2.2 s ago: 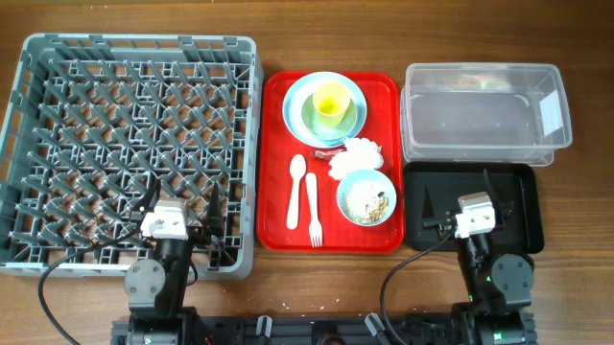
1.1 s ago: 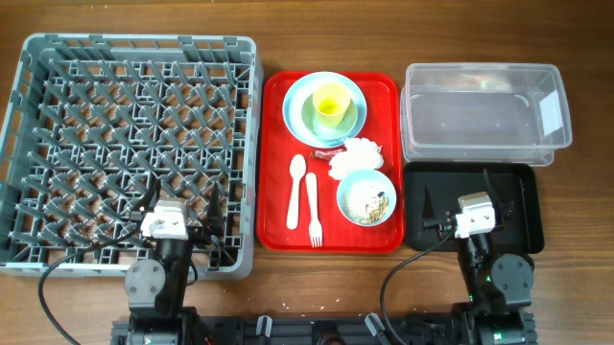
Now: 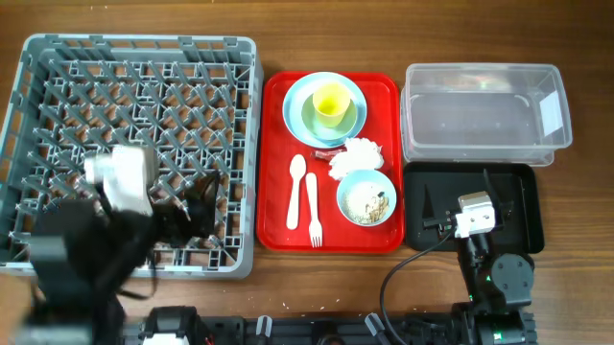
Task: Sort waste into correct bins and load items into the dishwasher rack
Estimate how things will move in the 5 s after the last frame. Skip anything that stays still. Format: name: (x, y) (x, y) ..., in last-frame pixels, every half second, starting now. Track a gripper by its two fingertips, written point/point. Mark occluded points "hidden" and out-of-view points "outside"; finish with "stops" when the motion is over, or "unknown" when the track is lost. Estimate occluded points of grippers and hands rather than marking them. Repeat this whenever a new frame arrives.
robot's left gripper: (157, 165)/(215, 174) (202, 155)/(225, 149) (260, 179)/(278, 176) (275, 181)/(300, 180) (250, 181)/(274, 176) (285, 192)/(299, 191) (292, 202)/(305, 202) (294, 200)/(306, 200) (267, 147)/(268, 147) (223, 160)/(225, 160) (238, 147)/(251, 147)

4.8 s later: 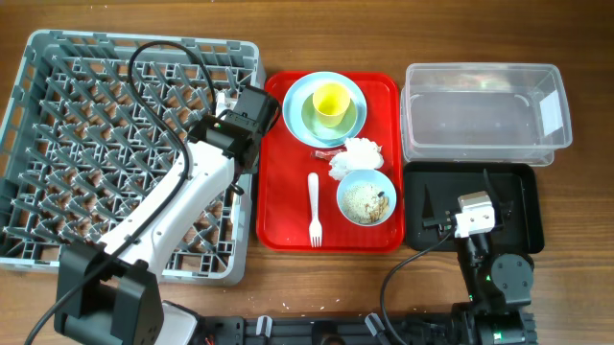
robot's left gripper: (214, 154)/(225, 155) (243, 152)/(250, 152) (244, 149)/(247, 149) (221, 141)/(246, 138) (245, 151)/(248, 151) (247, 150)/(249, 150) (250, 146)/(251, 146) (235, 150)/(252, 148) (287, 125)/(287, 125) (287, 106)/(287, 106) (279, 115)/(279, 115)

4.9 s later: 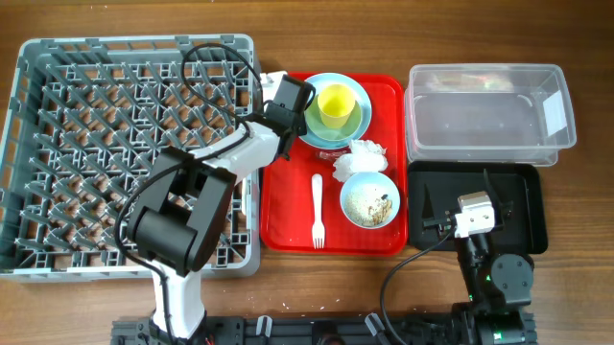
white plastic fork: (318, 212) (318, 212) (318, 212) (318, 212) (318, 212) (318, 212) (308, 209) (263, 194) (218, 179) (201, 176) (204, 182)
robot's left gripper: (280, 114)/(280, 114) (273, 119)/(273, 119) (271, 119)/(271, 119) (212, 101)/(226, 97) (261, 185)/(279, 181) (305, 210)/(328, 210) (304, 210)/(325, 209) (309, 208)/(309, 208) (191, 148)/(191, 148) (166, 136)/(218, 129) (150, 124)/(206, 111)

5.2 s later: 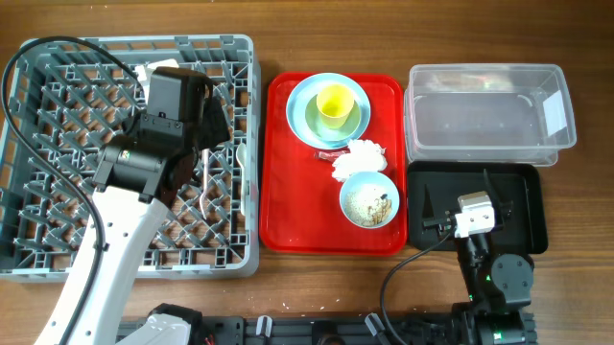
robot's right gripper: (427, 183)/(482, 170) (409, 190)/(461, 167) (410, 88)/(458, 81) (440, 120)/(440, 120) (416, 126)/(416, 126) (402, 126)/(402, 126) (435, 98)/(455, 103) (434, 202)/(434, 202) (409, 203)/(414, 205) (339, 199)/(354, 193) (334, 203)/(349, 199)

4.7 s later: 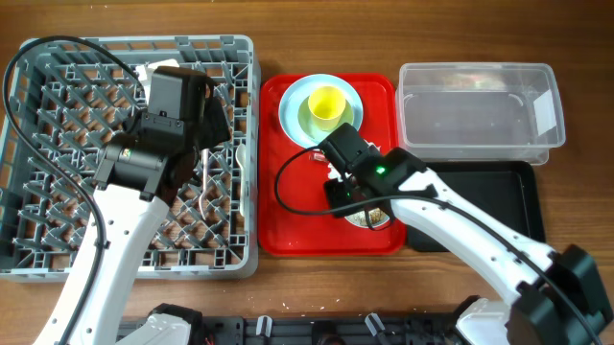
small light blue bowl: (366, 199) (366, 199) (370, 199) (386, 222) (443, 200) (476, 184) (477, 178) (471, 181) (470, 167) (386, 198) (318, 223)
rice and food scraps: (366, 205) (366, 205) (369, 205) (383, 229) (448, 212) (480, 214) (477, 215) (472, 212) stops
robot's right gripper: (335, 199)/(349, 194) (341, 214)/(355, 210) (345, 216)/(354, 214) (357, 229)/(358, 229) (449, 187)/(449, 187) (476, 170)/(476, 170) (475, 174)/(475, 174) (481, 172)/(481, 172) (474, 155)/(474, 155) (325, 216)/(326, 216) (292, 218)/(317, 211)

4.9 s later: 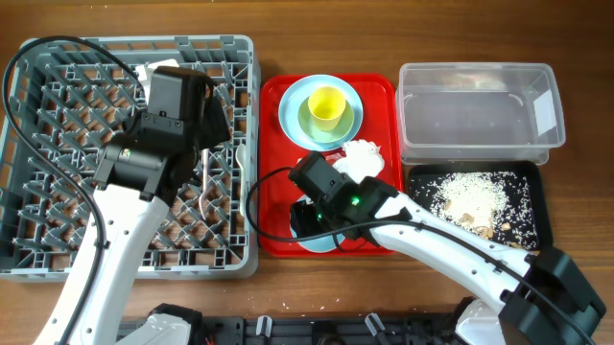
crumpled white napkin: (357, 164) (357, 165) (357, 166) (453, 129) (457, 128) (460, 127) (460, 127) (460, 127) hidden (460, 127) (460, 127)
red snack wrapper: (345, 166) (345, 166) (345, 166) (345, 166) (345, 166) (345, 164) (345, 161) (344, 158) hidden (444, 121) (444, 121)
robot's right gripper: (292, 224)/(311, 218) (350, 151)/(382, 155) (365, 144)/(366, 144) (453, 105)/(496, 128) (349, 185)/(372, 167) (351, 177)/(363, 167) (345, 173)/(368, 151) (351, 166)/(351, 166) (438, 112)/(477, 117) outside (612, 318)/outside

